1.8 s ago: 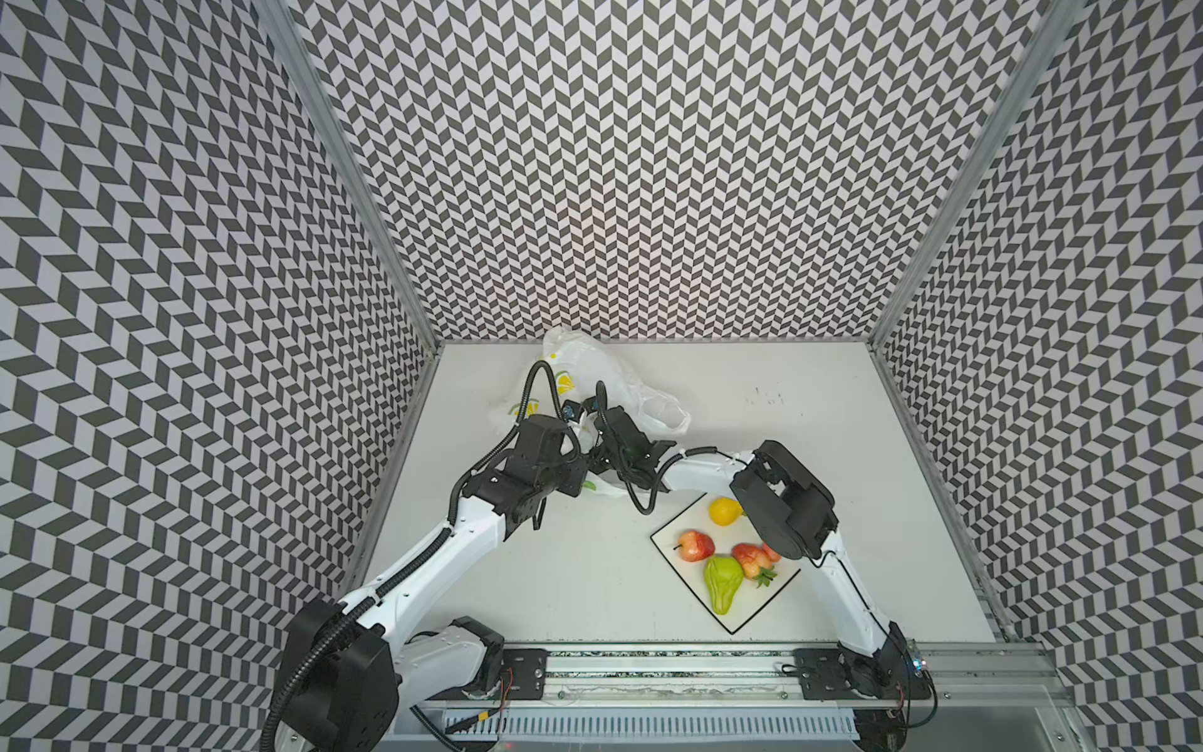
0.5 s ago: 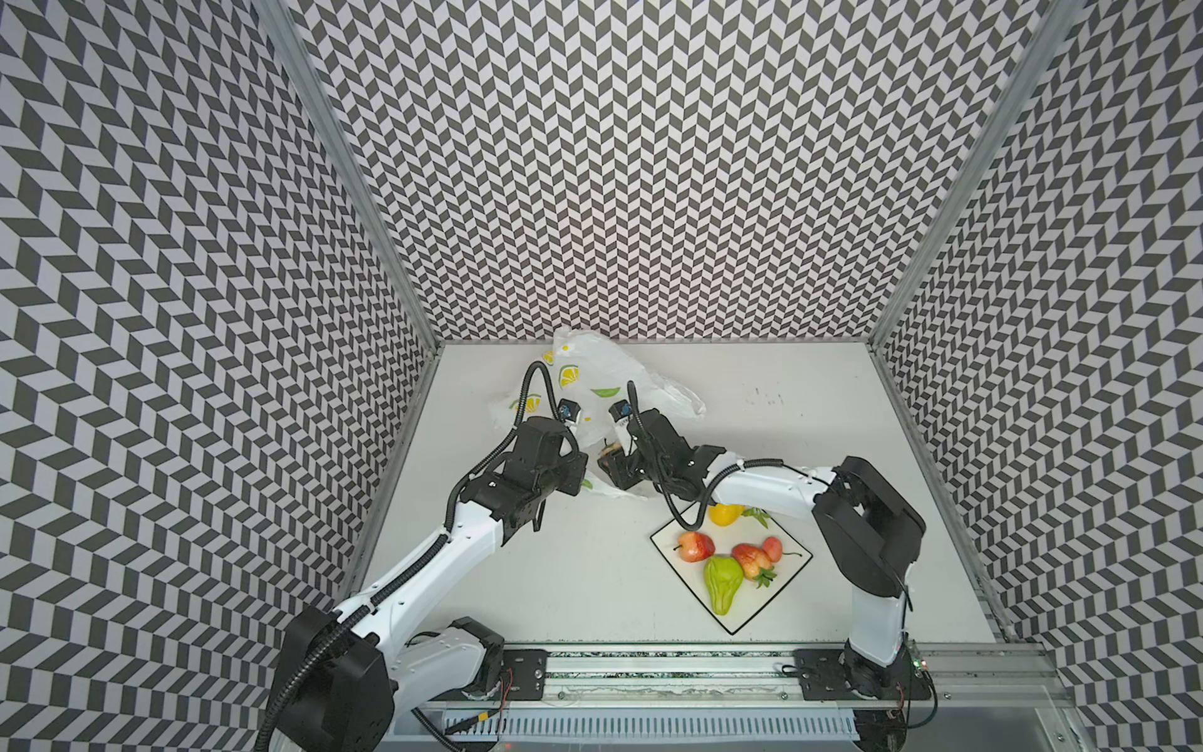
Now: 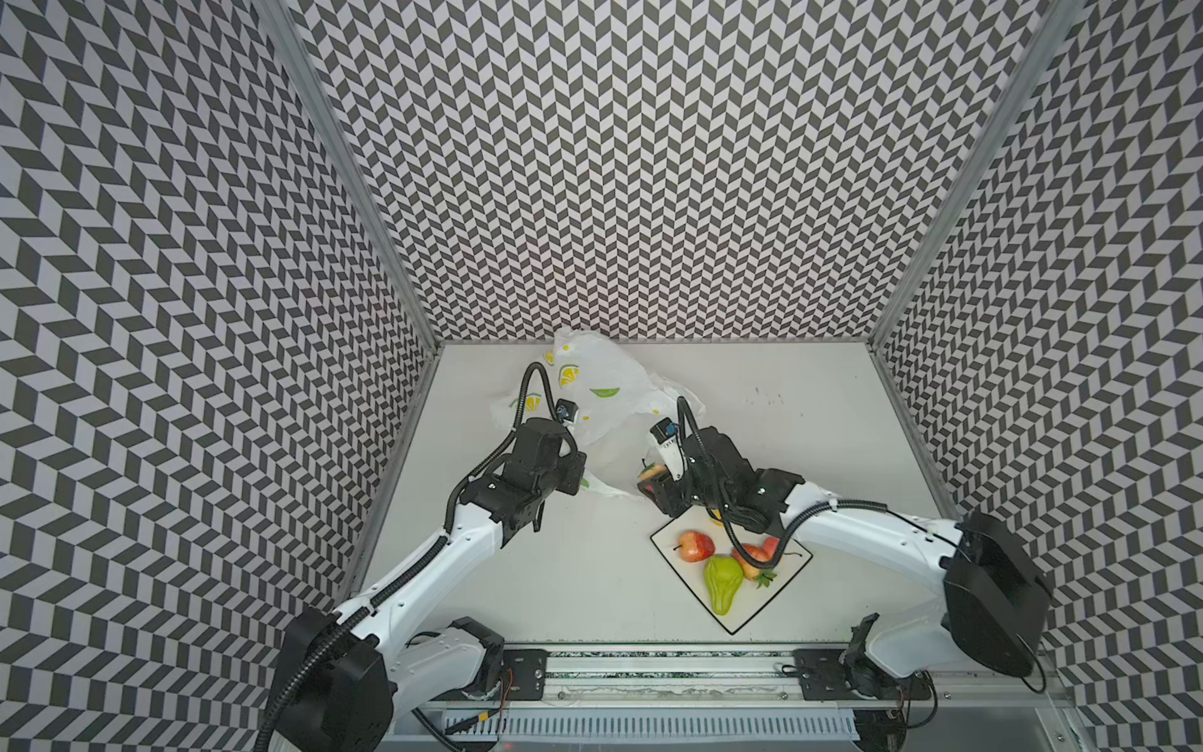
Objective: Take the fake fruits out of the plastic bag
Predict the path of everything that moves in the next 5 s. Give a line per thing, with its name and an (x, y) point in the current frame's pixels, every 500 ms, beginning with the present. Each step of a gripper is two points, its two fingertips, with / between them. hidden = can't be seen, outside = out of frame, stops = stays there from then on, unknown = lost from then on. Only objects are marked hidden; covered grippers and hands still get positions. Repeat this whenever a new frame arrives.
red fake strawberry: (654, 481) (694, 506) (719, 523) (720, 528) stops
robot's right gripper: (641, 486)/(657, 473) (697, 509)/(715, 500) (706, 525)/(725, 517) (704, 528)/(732, 516) (687, 490)/(709, 476) (643, 491)/(653, 484) (648, 484)/(657, 481) (640, 480)/(650, 476) (631, 486)/(640, 482) (627, 474)/(636, 472) (640, 481)/(654, 483)

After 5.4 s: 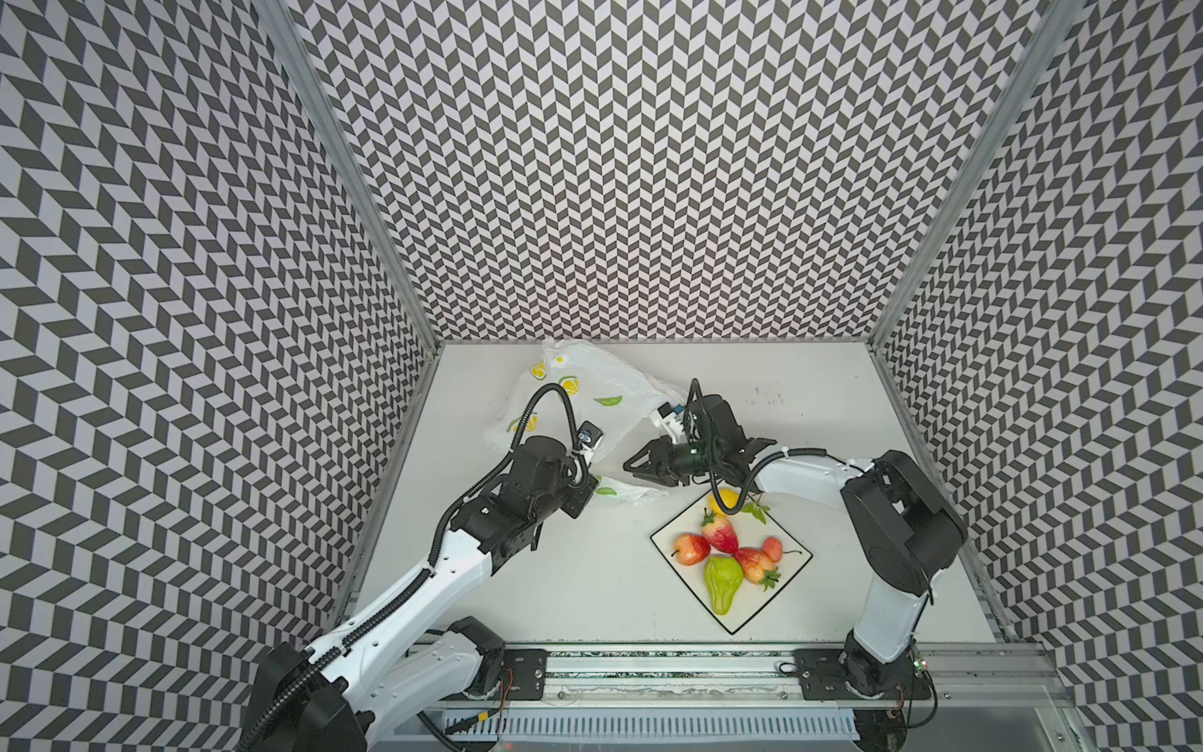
robot's left gripper: (590, 465)/(590, 465) (600, 459)/(602, 460) (522, 405)/(565, 394) (513, 452)/(551, 423) (521, 445)/(530, 438) (531, 438)/(531, 438) (545, 412)/(545, 412) (540, 416)/(540, 416) (543, 428)/(543, 428) stops
robot's right gripper: (624, 468)/(632, 473) (601, 459)/(614, 471) (598, 454)/(614, 467) (572, 459)/(589, 470) (551, 492)/(570, 495) (581, 436)/(604, 438) (570, 437)/(596, 434) (580, 442)/(607, 439) (589, 437)/(617, 434) (585, 434)/(613, 433) (587, 437)/(605, 436)

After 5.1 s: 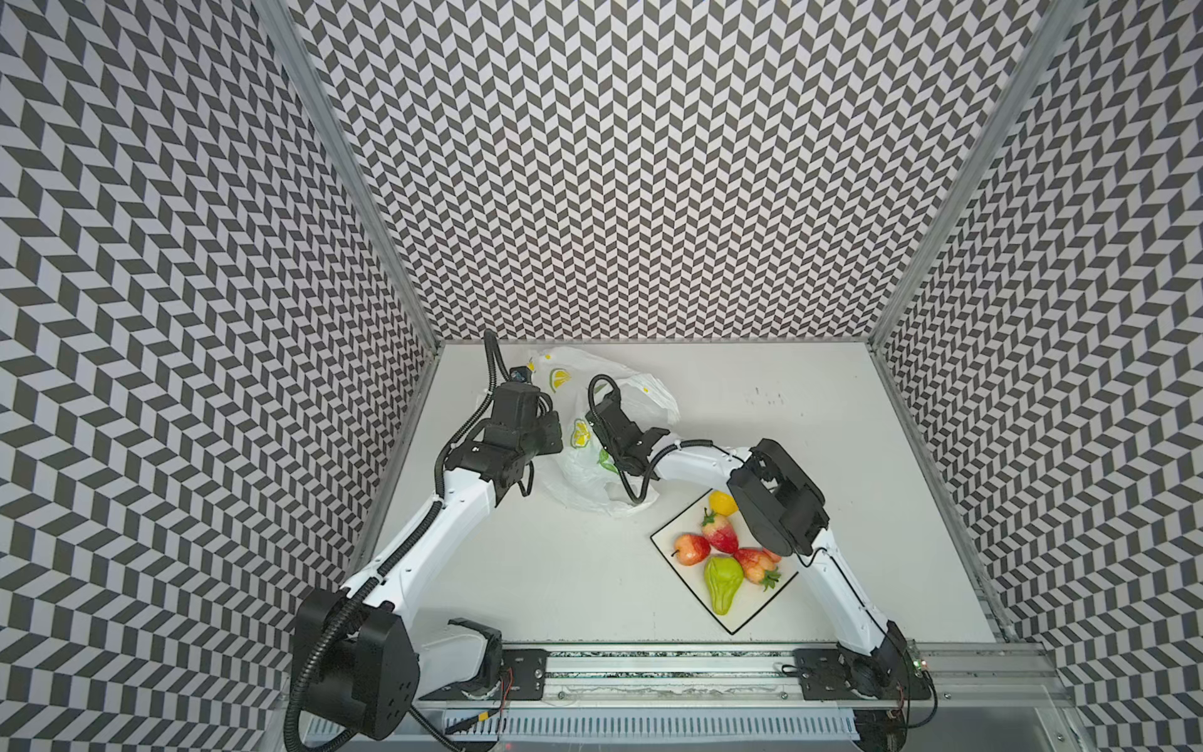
red fake strawberry: hidden hidden (669, 472) (751, 493) (753, 514) (747, 527) stops
robot's right gripper: (589, 438)/(606, 437) (605, 451)/(623, 450) (652, 466)/(670, 465) (749, 490)/(770, 495) (742, 502)/(762, 509) (739, 511)/(759, 516) (734, 507)/(764, 513) (703, 461)/(722, 462) (635, 446)/(647, 452) (609, 429)/(619, 440) (599, 415)/(608, 426)

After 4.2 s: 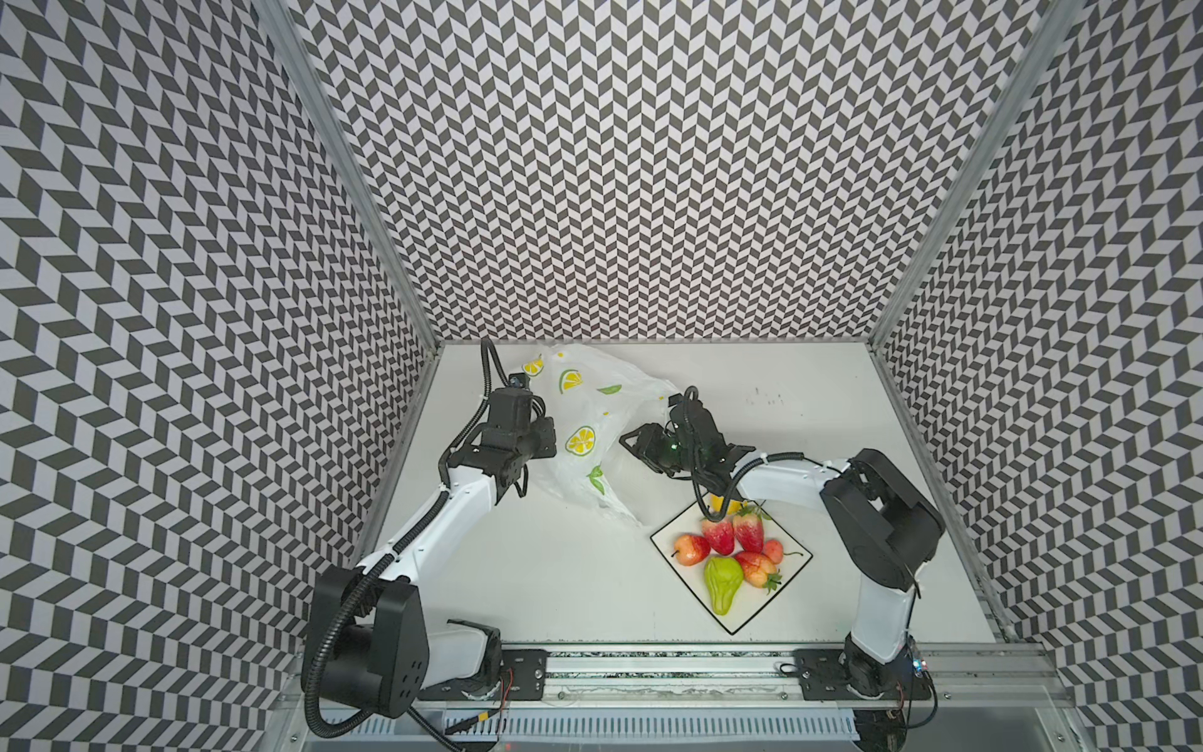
small pink fake peach: hidden hidden hidden hidden hidden hidden (644, 448) (707, 487) (744, 526) (738, 543) (735, 549)
robot's left gripper: (541, 428)/(541, 428) (546, 425)/(546, 425) (547, 425)/(547, 425) (547, 425)/(547, 425) (547, 425)/(547, 425) (545, 424)/(545, 424) (540, 421)/(540, 421) (539, 420)/(539, 420) (538, 418)/(538, 418) (539, 418)/(539, 418) (553, 407)/(553, 407)
robot's right gripper: (620, 440)/(630, 448) (606, 423)/(615, 434) (598, 412)/(606, 423) (597, 408)/(602, 415) (601, 411)/(601, 411) (620, 422)/(620, 422) (642, 440)/(642, 440) (710, 476)/(710, 476) (747, 520)/(747, 520) (739, 523)/(757, 528) (742, 487)/(767, 494)

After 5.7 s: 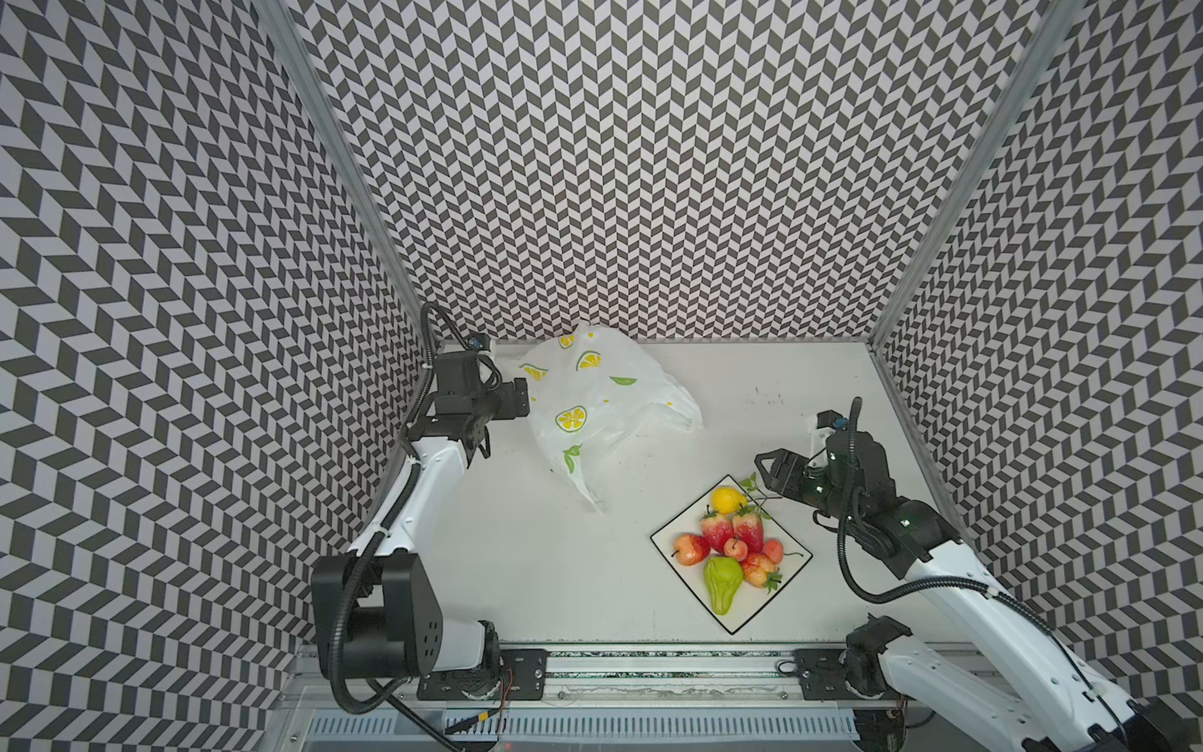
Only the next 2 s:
white plastic bag with lemon print: (601, 400) (600, 397) (605, 393) (612, 390) (622, 385)
robot's left gripper: (482, 388)/(525, 386) (440, 438)/(484, 422) (460, 453)/(502, 441) (477, 444)/(519, 440) (477, 437)/(523, 432)
robot's right gripper: (758, 459)/(783, 467) (821, 418)/(853, 433) (811, 433)/(848, 441) (800, 431)/(842, 434) (799, 430)/(843, 434)

